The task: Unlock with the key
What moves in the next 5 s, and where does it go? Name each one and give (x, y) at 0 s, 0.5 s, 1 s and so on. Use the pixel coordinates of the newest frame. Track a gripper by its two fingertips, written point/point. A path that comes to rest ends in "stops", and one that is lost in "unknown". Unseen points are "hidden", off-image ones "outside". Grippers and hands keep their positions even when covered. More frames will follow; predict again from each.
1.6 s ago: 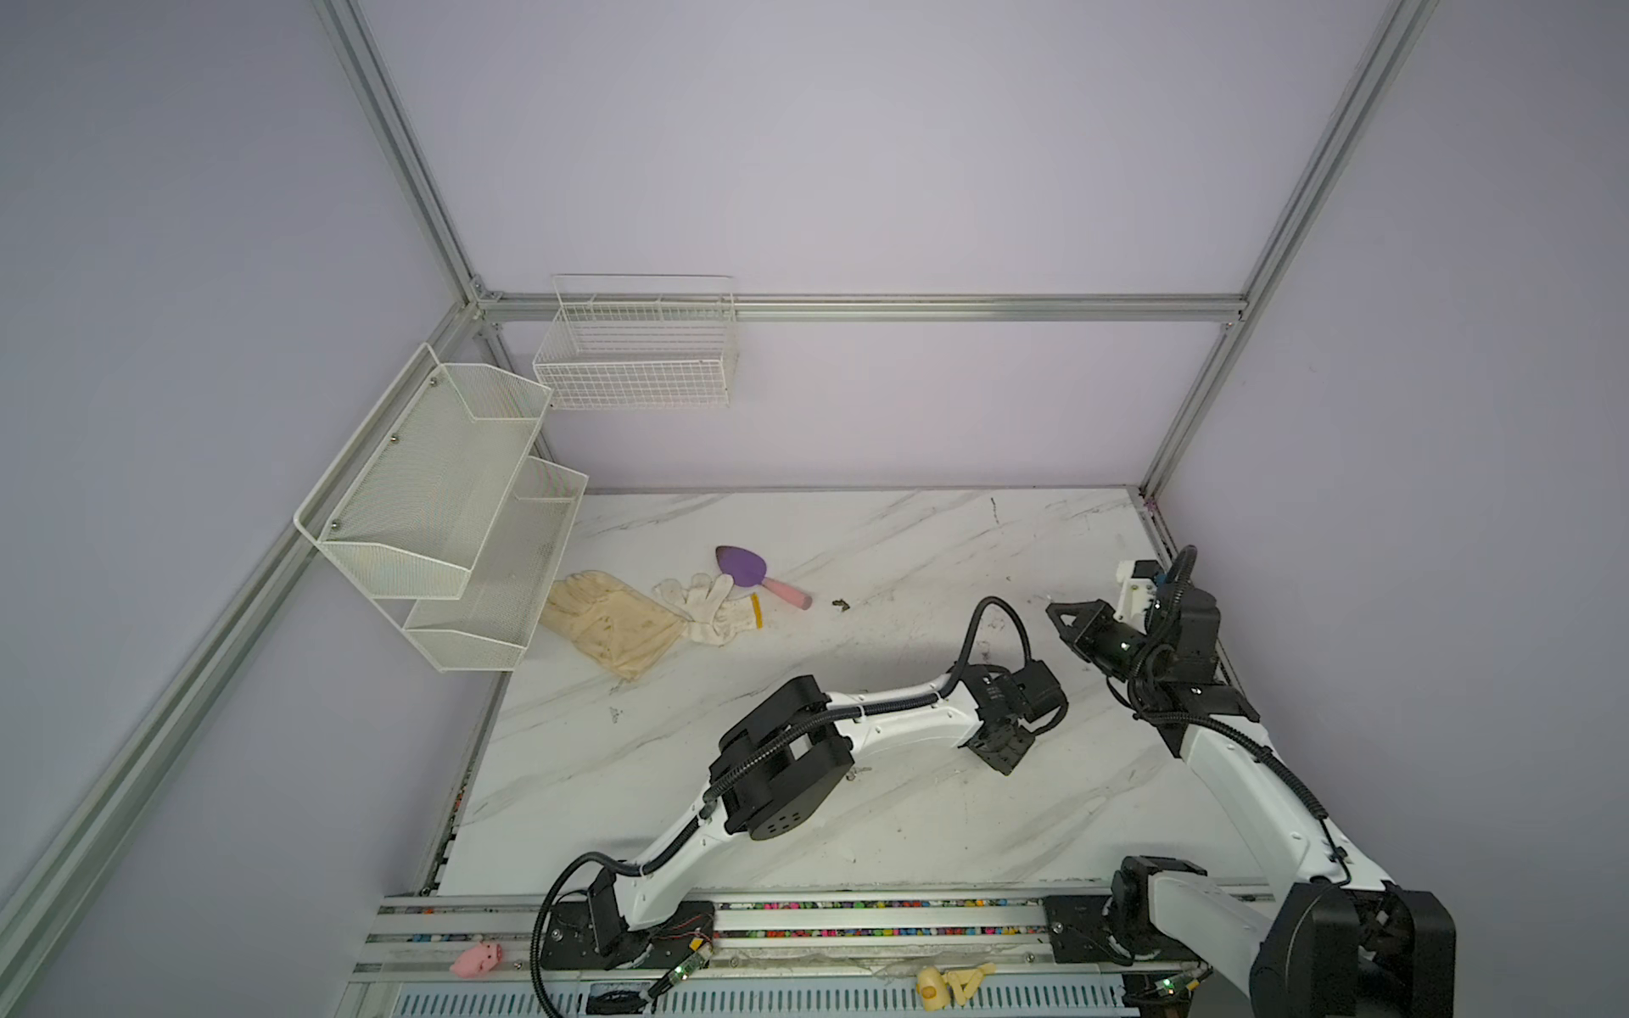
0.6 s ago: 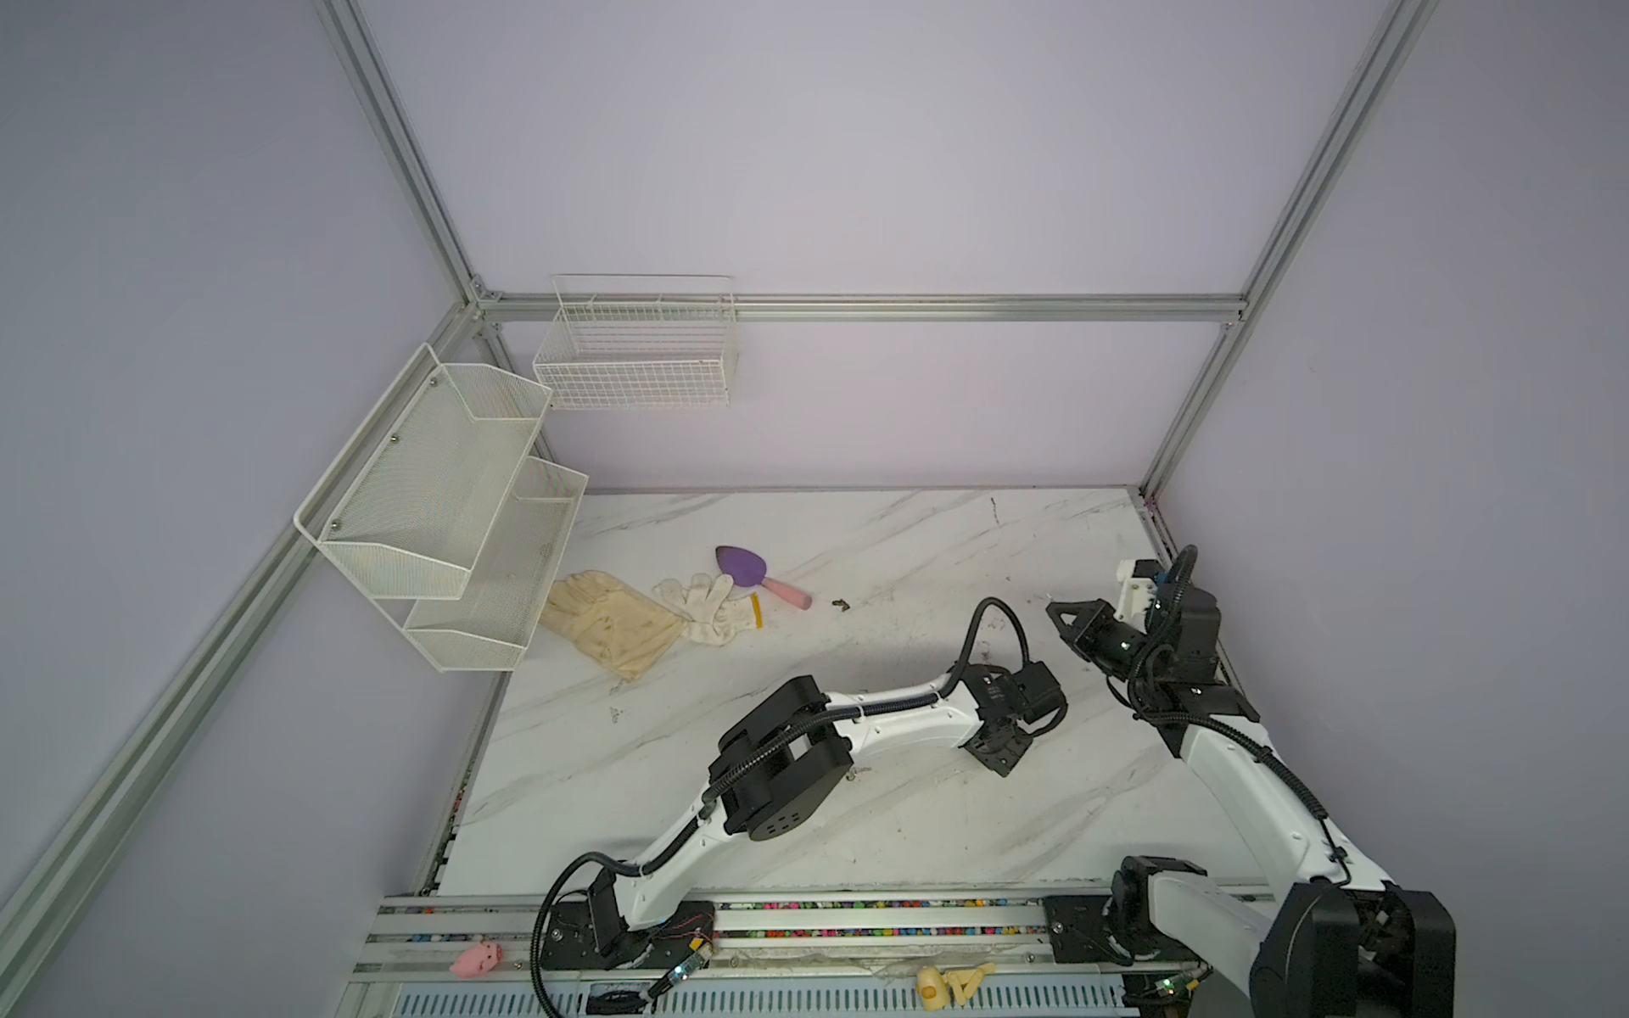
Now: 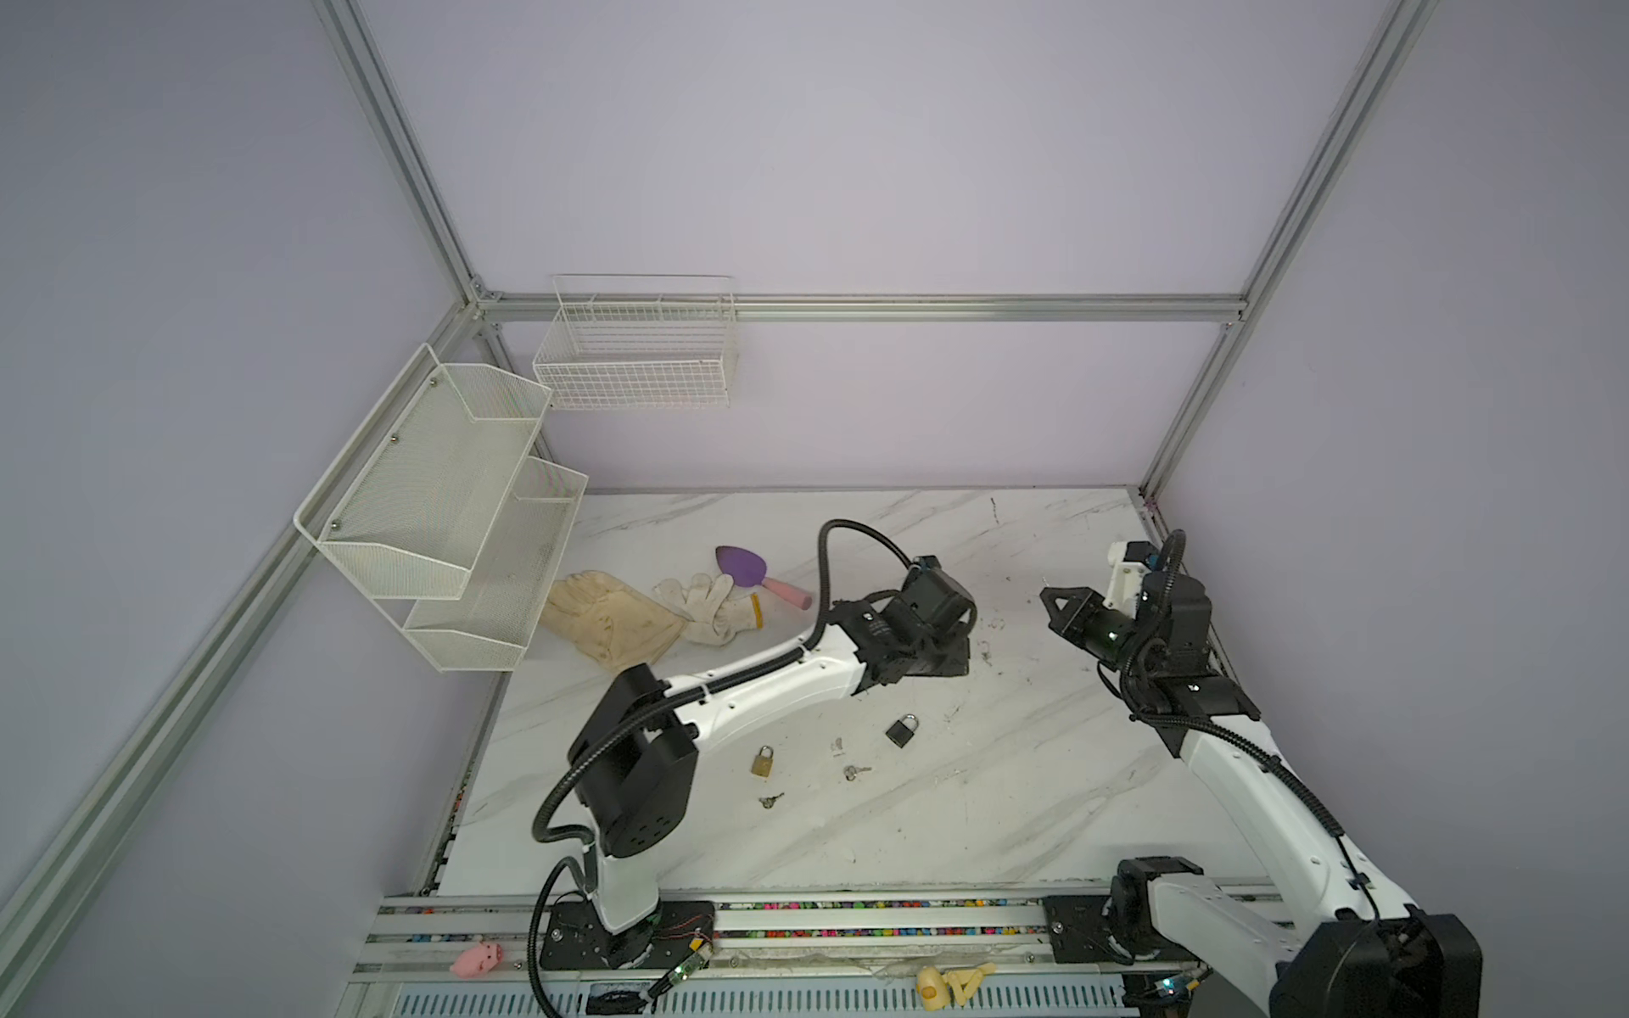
small dark key: (1038, 588) (947, 611) (896, 621) (890, 615) stops
robot's left gripper: (947, 653)/(961, 653) (888, 625)/(896, 615) (871, 606)/(877, 594) stops
robot's right gripper: (1044, 593)/(1046, 594) (933, 618)/(936, 618) (900, 633)/(903, 633) (893, 622)/(896, 622) stops

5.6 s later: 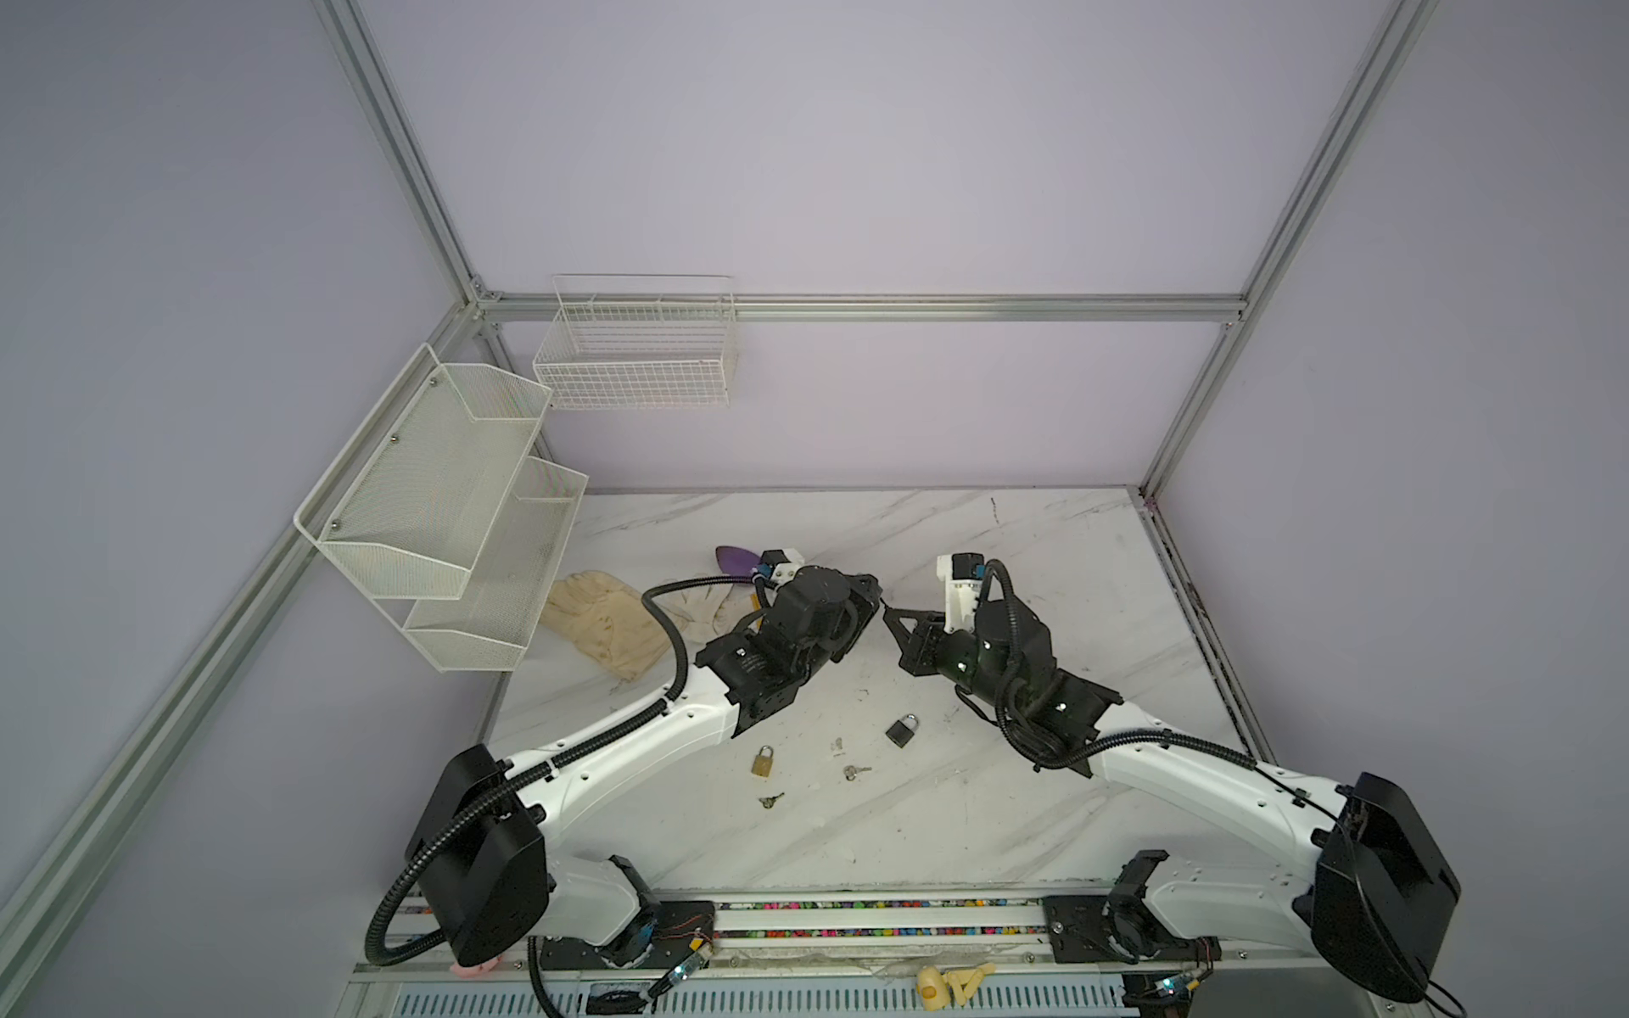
blue padlock: (876, 590) (873, 590) (871, 590) hidden hidden hidden hidden (825, 568) (823, 570) (808, 586) (834, 617)
robot's left gripper: (867, 591)/(874, 581) (867, 592)/(874, 581) (862, 592)/(869, 582) (853, 594)/(862, 586) (859, 596)/(867, 585) (846, 586)/(854, 576) (842, 587)/(851, 578) (837, 583)/(846, 574) (838, 580)/(847, 572) (802, 591)/(814, 586) (831, 619)/(842, 626)
robot's right gripper: (888, 613)/(890, 613) (885, 612)/(887, 612) (879, 610)/(881, 610) (869, 615)/(871, 616) (874, 610)/(877, 610) (857, 601)/(859, 601) (850, 599)/(852, 598) (841, 593)/(843, 593) (848, 594)/(849, 594) (873, 561)/(905, 556) (854, 590)/(893, 579)

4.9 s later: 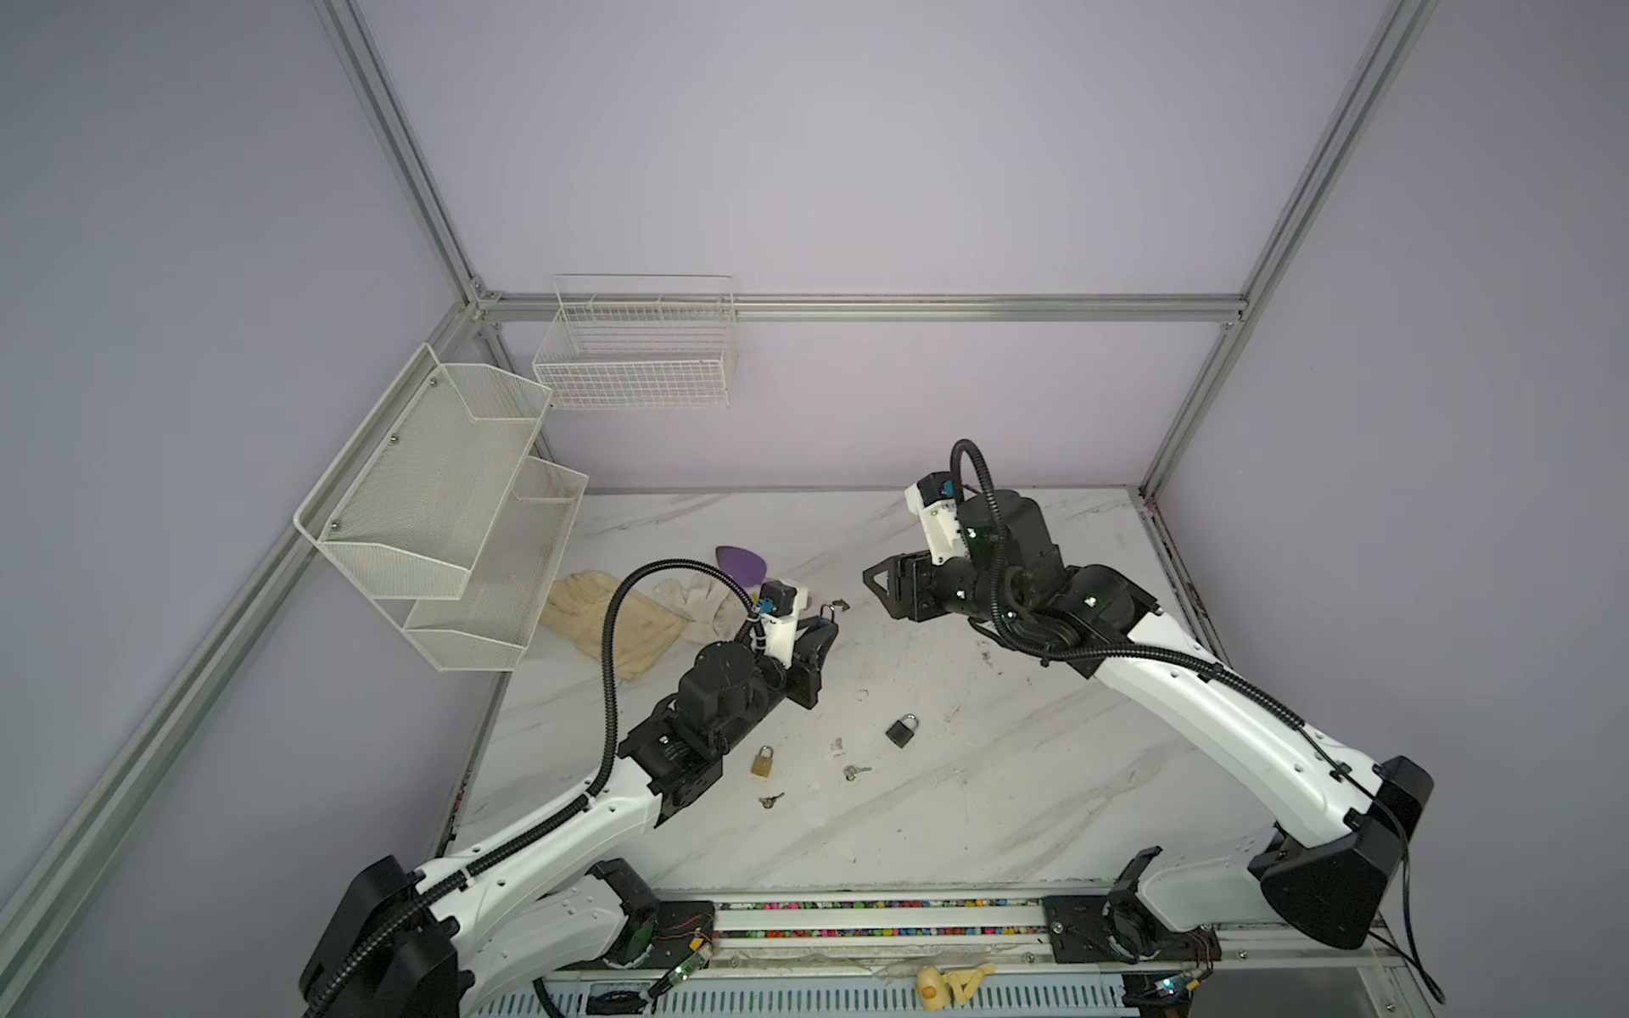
blue padlock: (825, 618) (842, 617) (848, 618) hidden hidden hidden hidden hidden hidden (812, 674) (812, 674)
robot's left gripper: (822, 621)/(834, 627) (842, 614)/(853, 623) (843, 618)/(854, 628) (843, 619)/(854, 630) (834, 628)/(846, 636) (826, 646)/(839, 648) (814, 664)/(826, 663) (809, 672)/(821, 671) (800, 663)/(826, 659) (784, 624)/(815, 617) (763, 658)/(796, 650)
robot's right gripper: (864, 577)/(902, 568) (845, 598)/(886, 587) (849, 593)/(893, 581) (857, 602)/(901, 588) (906, 588)/(951, 580) (930, 611)/(972, 613) (923, 623)/(964, 627) (918, 626)/(956, 630) (913, 628)/(952, 630) (867, 699)/(906, 695) (837, 779)/(870, 778)

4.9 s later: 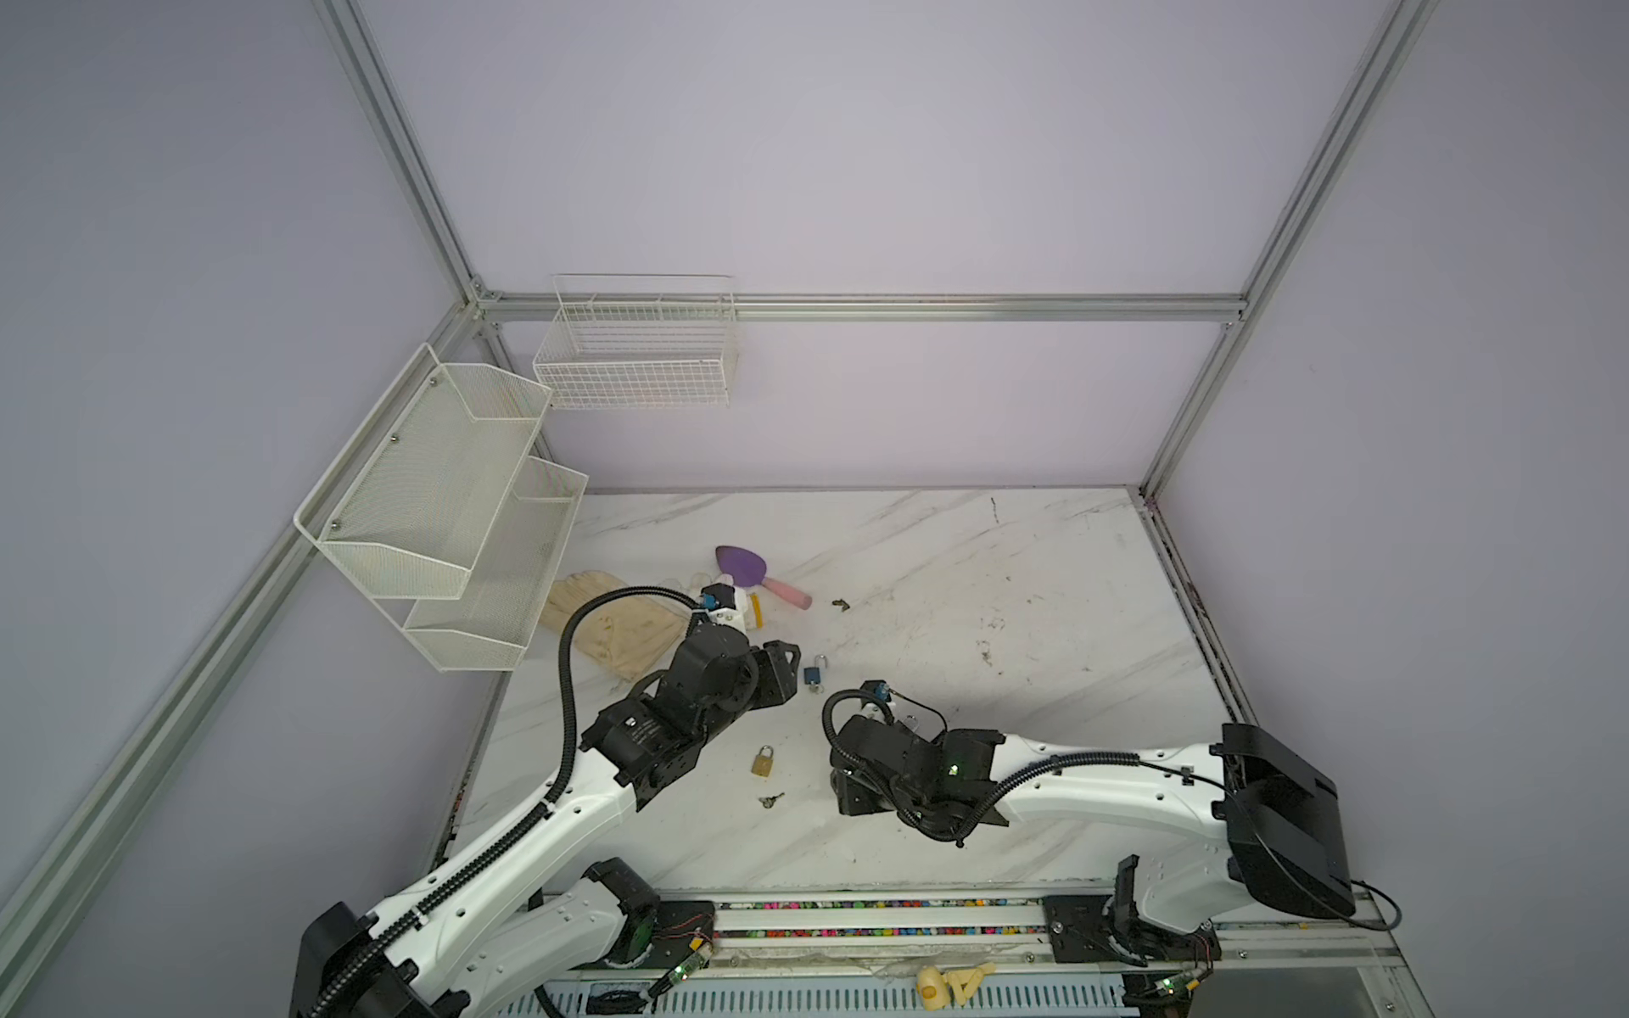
silver key: hidden hidden hidden hidden hidden hidden (868, 626) (855, 606) (822, 611) (781, 621) (774, 617)
robot's left gripper: (766, 657)/(798, 650) (761, 662)/(793, 653) (759, 659)/(792, 649) (759, 662)/(791, 651) (760, 664)/(792, 652) (757, 655)/(786, 635) (803, 614)/(816, 586) (816, 617)/(823, 587) (804, 635)/(796, 600) (784, 621)/(768, 588) (786, 623)/(769, 589)
robot's right gripper: (834, 776)/(869, 773) (841, 765)/(871, 768) (845, 762)/(863, 764) (844, 765)/(852, 765) (838, 761)/(841, 760) (830, 701)/(833, 701) (868, 617)/(870, 618) (859, 593)/(861, 593) (822, 595)/(824, 595) (781, 610)/(782, 610) (769, 605)/(771, 604)

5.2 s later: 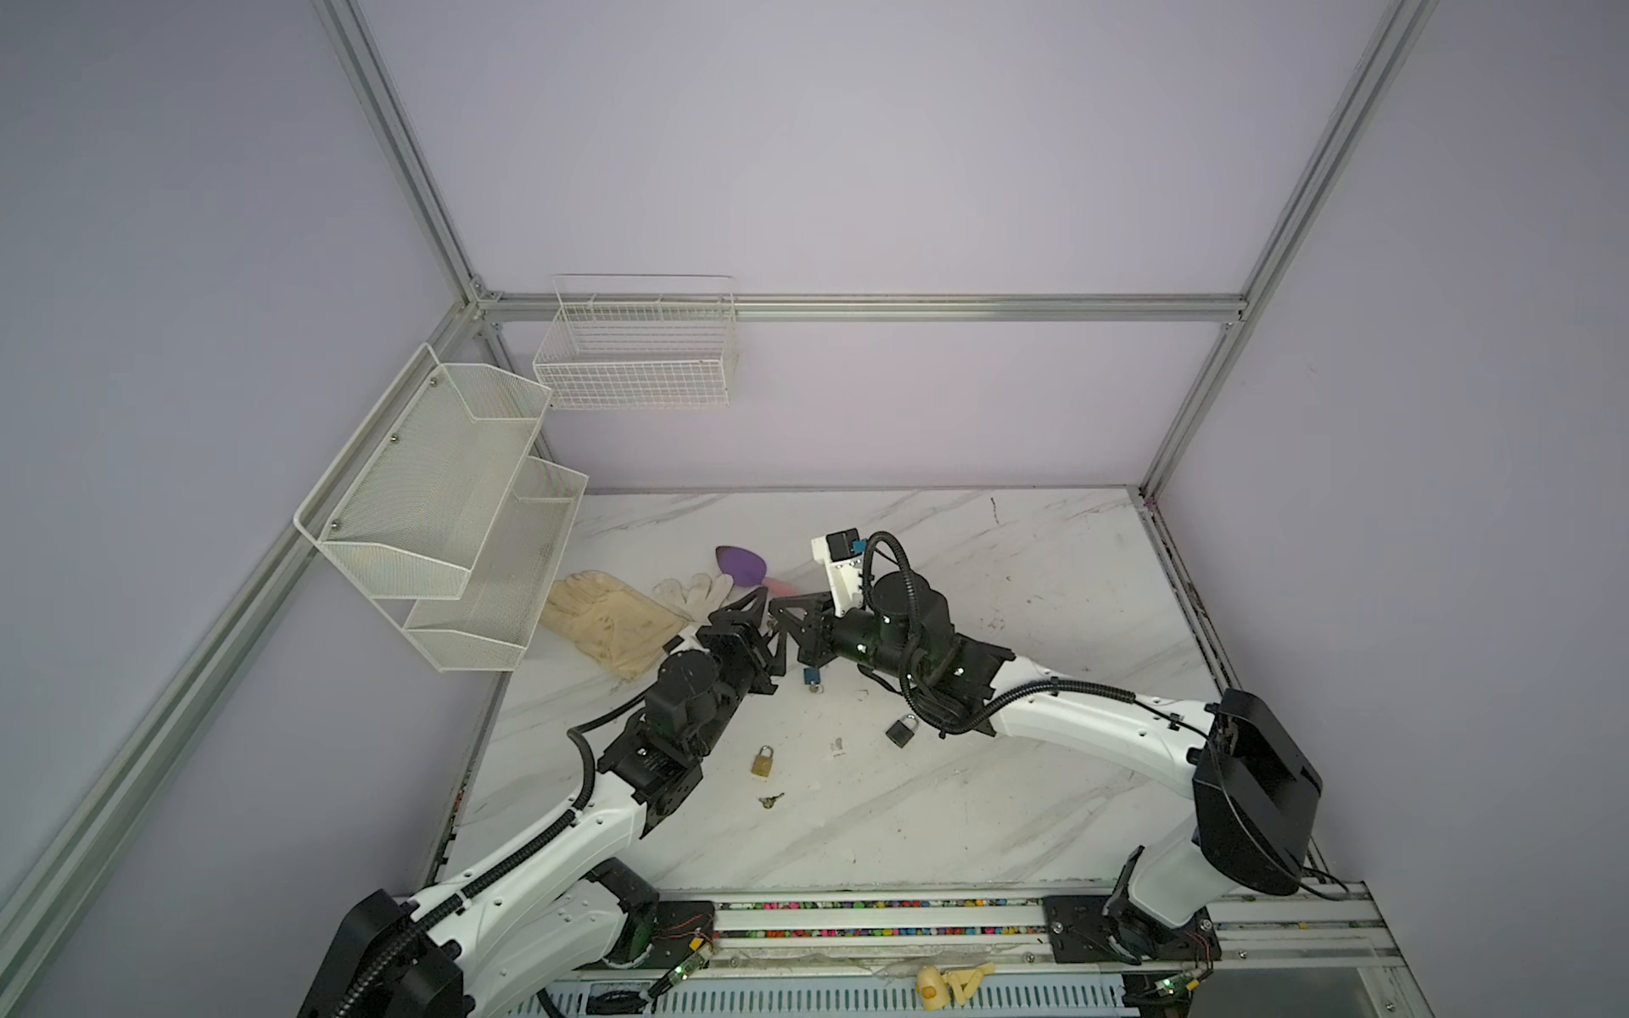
silver key: (771, 616) (774, 618) (779, 615) (780, 613) (782, 608) (796, 596) (855, 570) (867, 567) stops
robot's left gripper: (783, 621)/(766, 589) (778, 619)/(766, 598) (775, 615)/(771, 608) (778, 614)/(775, 607) (778, 608)/(777, 607) (780, 589)/(780, 588) (854, 560)/(854, 561) (870, 561)/(871, 561) stops
robot's right gripper: (770, 607)/(771, 607) (773, 610)/(774, 610) (780, 607)/(782, 607) (780, 610)/(782, 609) (786, 616)/(787, 615) (809, 602)/(821, 595) (851, 625)/(862, 617) (866, 623)/(874, 614) (859, 614)/(864, 607) stops

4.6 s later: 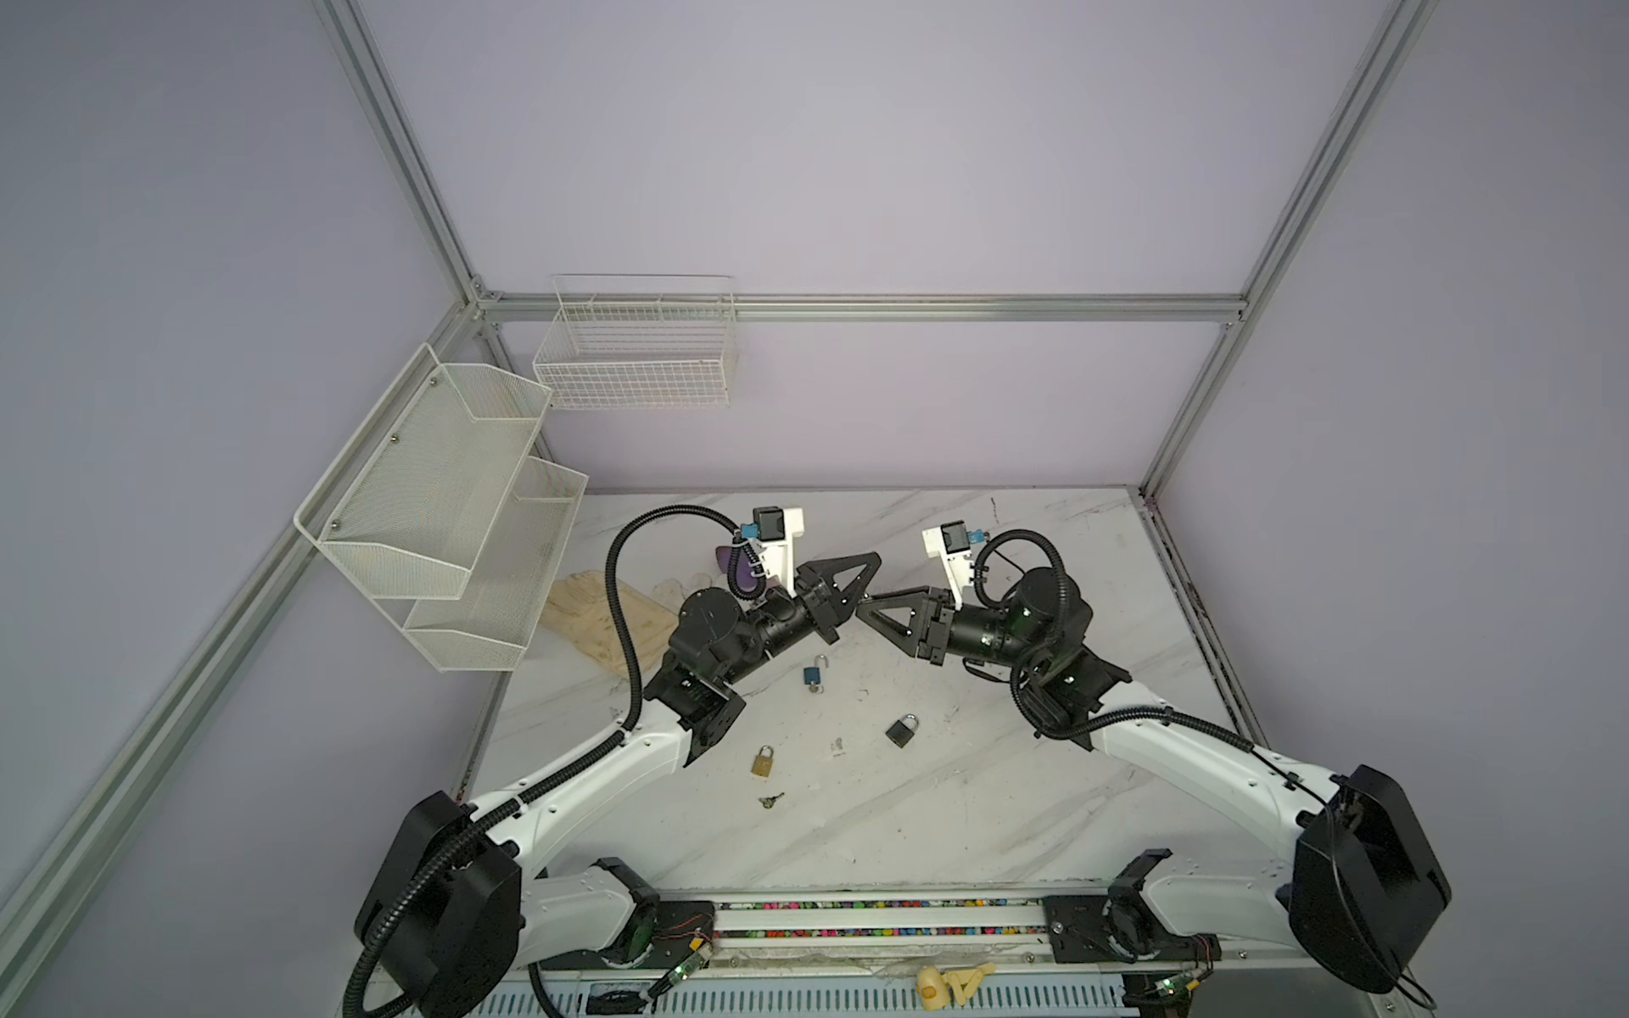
silver key: (878, 568) (876, 568) (887, 578) (899, 588) (947, 636) (956, 655) (963, 667) (966, 667) (970, 668) (974, 667) (976, 654)
robot's left gripper: (878, 559)/(879, 559) (877, 558)/(878, 558) (876, 554)/(876, 554) (837, 563)/(856, 566) (872, 669)/(900, 674) (889, 704)/(921, 715) (891, 713)/(922, 726) (897, 729)/(925, 741) (894, 728)/(916, 738) (894, 729)/(912, 736) (893, 681)/(912, 682)
robot's right gripper: (859, 610)/(862, 605) (862, 604)/(863, 601) (863, 601)/(863, 600) (899, 602)/(900, 602) (948, 650)/(951, 651) (963, 680)/(965, 681) (966, 680)/(968, 681) (966, 680)/(968, 680) (970, 683)/(973, 683) (974, 680)/(977, 680) (981, 670)/(983, 670)

